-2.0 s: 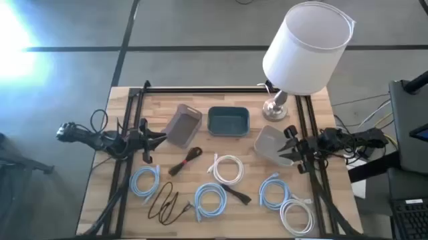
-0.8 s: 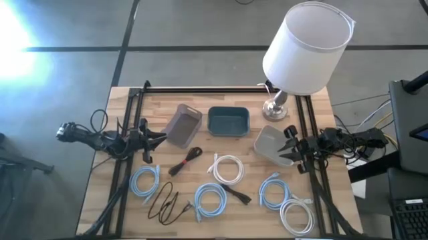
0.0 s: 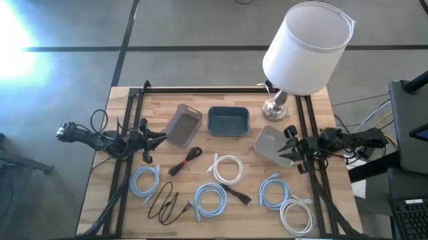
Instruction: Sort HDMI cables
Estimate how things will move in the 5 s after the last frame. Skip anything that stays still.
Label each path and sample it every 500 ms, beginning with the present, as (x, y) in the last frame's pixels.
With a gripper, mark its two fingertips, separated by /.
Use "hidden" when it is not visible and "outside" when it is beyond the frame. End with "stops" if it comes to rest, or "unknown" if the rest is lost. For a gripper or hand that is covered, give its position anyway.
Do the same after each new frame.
robot's left gripper: (167, 136)/(167, 138) (167, 136)/(167, 138) (167, 136)/(167, 138) (167, 136)/(167, 138) (167, 136)/(167, 138) (167, 136)/(167, 138) (165, 133)/(166, 135) (165, 129)/(166, 135) (179, 139)/(180, 144) (183, 156)/(185, 161) (181, 163)/(184, 167)
robot's right gripper: (279, 155)/(278, 152) (280, 155)/(278, 152) (280, 155)/(278, 152) (279, 155)/(278, 152) (280, 155)/(278, 152) (282, 153)/(281, 150) (285, 123)/(286, 120) (280, 119)/(282, 113) (254, 129)/(256, 123) (245, 134)/(248, 128) (245, 134)/(248, 129)

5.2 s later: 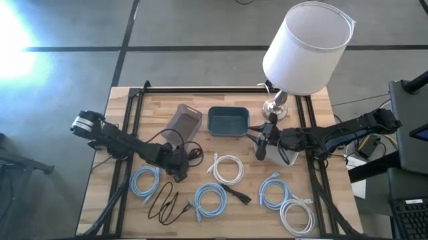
black cable with red tie: (186, 162) (197, 163) (198, 134) (182, 122) (181, 128) (181, 129) (181, 131) (181, 131) (181, 131) hidden hidden
robot's left gripper: (181, 164)/(183, 168) (195, 164)/(195, 165) (190, 131)/(191, 132) (179, 124)/(181, 125) (176, 132)/(177, 133) (175, 130)/(177, 132) (176, 128)/(180, 131) (186, 128)/(190, 131) (186, 130)/(190, 133) (199, 134)/(201, 138) (207, 135)/(208, 140)
robot's right gripper: (245, 134)/(248, 129) (246, 134)/(248, 129) (246, 134)/(247, 129) (246, 134)/(247, 129) (246, 134)/(248, 129) (245, 136)/(247, 131) (241, 162)/(240, 155) (243, 187)/(241, 181) (239, 201)/(238, 195) (239, 196)/(238, 190) (240, 194)/(240, 193)

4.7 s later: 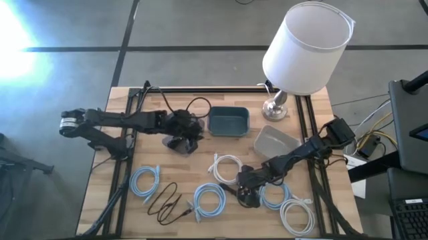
bundled black cable: (235, 193) (238, 192) (235, 155) (232, 155) (230, 155) (228, 154) (224, 151) (209, 138) (196, 132) (190, 138) (188, 140)
robot's left gripper: (202, 131)/(204, 136) (211, 142)/(210, 148) (216, 146)/(215, 152) (223, 145)/(223, 151) (223, 151)/(223, 156) (223, 152)/(223, 153) (221, 153)/(221, 154) (212, 142)/(212, 143) (180, 126)/(181, 127) (183, 137)/(184, 138) (183, 137)/(185, 139)
robot's right gripper: (239, 195)/(239, 191) (243, 190)/(243, 189) (239, 155)/(239, 155) (235, 158)/(235, 158) (231, 155)/(231, 155) (230, 153)/(230, 153) (230, 155)/(231, 151) (231, 142)/(232, 137) (237, 133)/(238, 129) stops

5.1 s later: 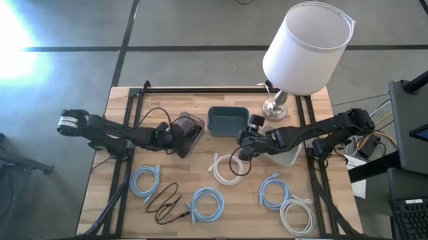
loose thin black cable: (167, 205) (167, 205) (167, 205) (167, 205) (167, 201) (167, 190) (167, 179) (169, 162) (173, 136) (177, 127) (181, 130)
robot's left gripper: (184, 136)/(186, 139) (190, 135)/(194, 139) (191, 164)/(193, 169) (179, 183)/(181, 188) (173, 195)/(176, 200) (173, 197)/(174, 200) (184, 190)/(184, 190) (177, 155)/(177, 156) (177, 118)/(177, 118) (190, 134)/(190, 134) (187, 133)/(188, 134)

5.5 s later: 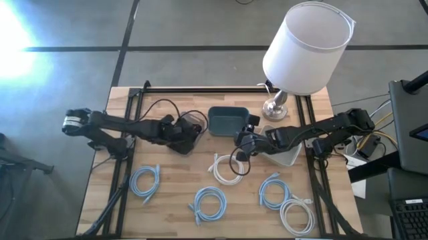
coiled white cable: (227, 169) (227, 169) (227, 169) (229, 169) (231, 162) (229, 133) (223, 117) (226, 118) (229, 119) stops
robot's right gripper: (234, 134)/(235, 132) (232, 145)/(234, 140) (229, 161)/(230, 156) (231, 159)/(232, 155) (233, 154)/(233, 153) (236, 118)/(236, 117) (232, 106)/(233, 105) (232, 108)/(234, 106) (235, 112)/(238, 106) (247, 146)/(249, 140) (276, 194)/(276, 186)

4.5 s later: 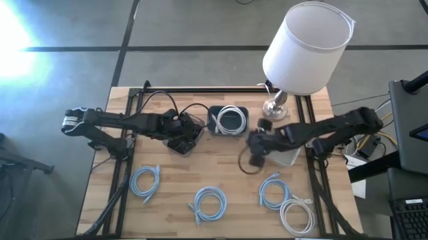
coiled white cable: (297, 216) (297, 216) (297, 216) (300, 218) (300, 220) (288, 210) (262, 183) (243, 141) (231, 119) stops
robot's left gripper: (189, 126)/(192, 131) (191, 123)/(194, 128) (194, 120)/(198, 125) (194, 117)/(198, 121) (196, 114)/(200, 119) stops
robot's right gripper: (247, 146)/(249, 140) (276, 194)/(276, 186) (289, 207)/(290, 200) (296, 210)/(296, 204) (295, 206)/(295, 206) (288, 206)/(288, 206) (262, 173)/(262, 173) (248, 128)/(248, 128) (239, 109)/(239, 109) (238, 112)/(239, 111) (232, 114)/(234, 110)

